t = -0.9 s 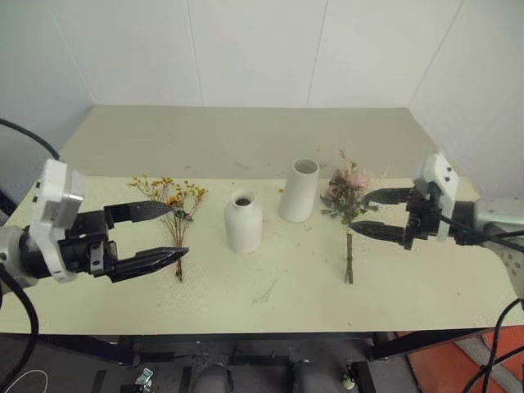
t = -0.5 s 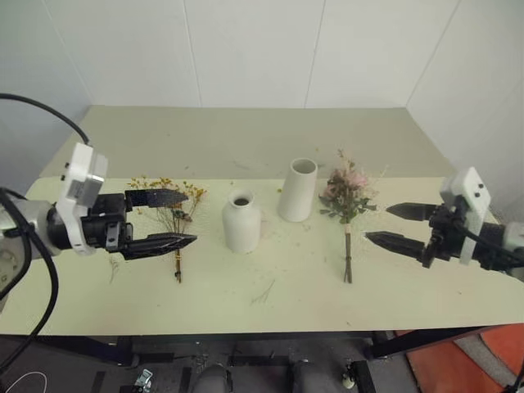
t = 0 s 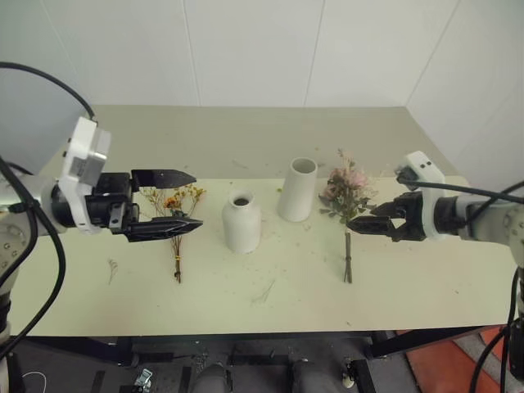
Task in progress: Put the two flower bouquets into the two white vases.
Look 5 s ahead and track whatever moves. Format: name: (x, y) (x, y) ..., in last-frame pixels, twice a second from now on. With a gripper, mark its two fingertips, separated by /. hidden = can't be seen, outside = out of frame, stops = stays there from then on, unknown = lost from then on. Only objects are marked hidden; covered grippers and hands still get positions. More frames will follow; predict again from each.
pink rose bouquet: (346, 205) (346, 205) (341, 203) (347, 180) (370, 83) (331, 38) (317, 50) (304, 78) (295, 98) (290, 111) (294, 111)
left gripper: (197, 180)/(204, 222) (204, 177)/(210, 219) (201, 181)/(208, 224) (201, 182)/(208, 225) (199, 182)/(204, 223) (193, 191)/(200, 229) (186, 195)/(195, 233) (178, 206)/(192, 238) (165, 222)/(188, 245) (166, 241)/(185, 247) (174, 241)/(188, 247)
right gripper: (369, 211)/(346, 224) (344, 212)/(331, 229) (336, 213)/(326, 226) (342, 194)/(336, 204) (351, 117)/(347, 122) (312, 72)/(308, 75) (301, 89)/(297, 92) (304, 121)/(296, 132) (321, 148)/(306, 171) (329, 170)/(314, 203) (330, 180)/(318, 215)

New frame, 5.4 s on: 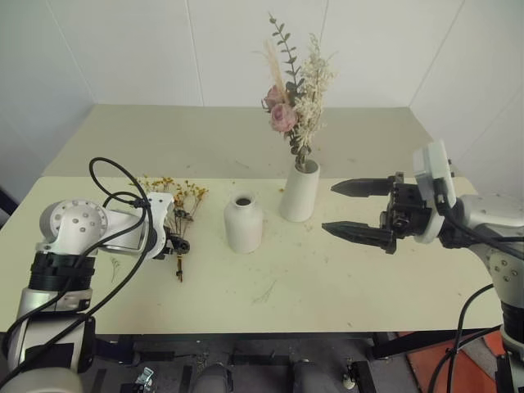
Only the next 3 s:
yellow flower bouquet: (174, 219) (157, 194) (159, 94) (213, 54) (260, 89) (249, 125) (238, 161)
left gripper: (180, 242)/(190, 246) (168, 228)/(173, 230) (175, 146)/(178, 149) (216, 118)/(218, 122) (247, 153)/(251, 158) (220, 175)/(230, 191) (194, 197)/(210, 223)
right gripper: (330, 189)/(321, 225) (338, 197)/(334, 234) (342, 203)/(339, 240) (346, 205)/(340, 242) (348, 206)/(340, 242) (351, 206)/(341, 242) (353, 207)/(342, 242)

